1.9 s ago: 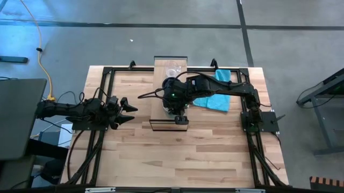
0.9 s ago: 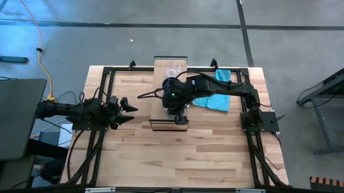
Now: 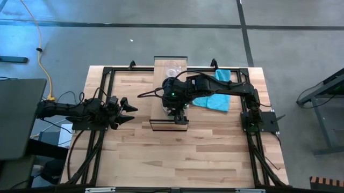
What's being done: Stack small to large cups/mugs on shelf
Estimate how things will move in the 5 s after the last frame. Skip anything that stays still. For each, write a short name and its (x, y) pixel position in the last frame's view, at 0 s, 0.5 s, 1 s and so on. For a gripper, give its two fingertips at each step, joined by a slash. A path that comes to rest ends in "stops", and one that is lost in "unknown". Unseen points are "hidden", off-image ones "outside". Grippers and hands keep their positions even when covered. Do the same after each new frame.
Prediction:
robot's right gripper: (168, 115)/(168, 111) (168, 116)/(168, 111) (171, 112)/(170, 107) (181, 105)/(180, 100) (203, 92)/(201, 86) (225, 79)/(224, 73) (238, 69)/(238, 62) (235, 65)/(236, 59) (236, 70)/(236, 65) (225, 88)/(225, 83) (218, 94)/(219, 90)

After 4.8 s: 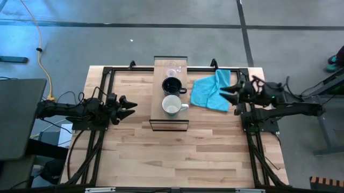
robot's left gripper: (137, 105)/(135, 111) (138, 106)/(135, 112) (134, 106)/(131, 115) (133, 106)/(129, 116) (130, 104)/(126, 114) stops
robot's right gripper: (219, 93)/(219, 89) (217, 94)/(218, 90) (220, 91)/(221, 88) (216, 102)/(216, 98) (219, 101)/(219, 98) (220, 102)/(220, 98) (218, 97)/(219, 94) (219, 101)/(219, 98) (218, 101)/(219, 98) (216, 103)/(217, 99) (215, 113)/(214, 109)

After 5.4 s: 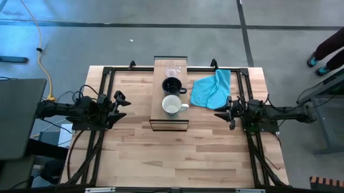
robot's left gripper: (130, 104)/(126, 113) (129, 104)/(124, 114) (129, 104)/(124, 114) (129, 104)/(125, 114) (123, 104)/(119, 115) (135, 106)/(133, 116) (137, 106)/(137, 116) stops

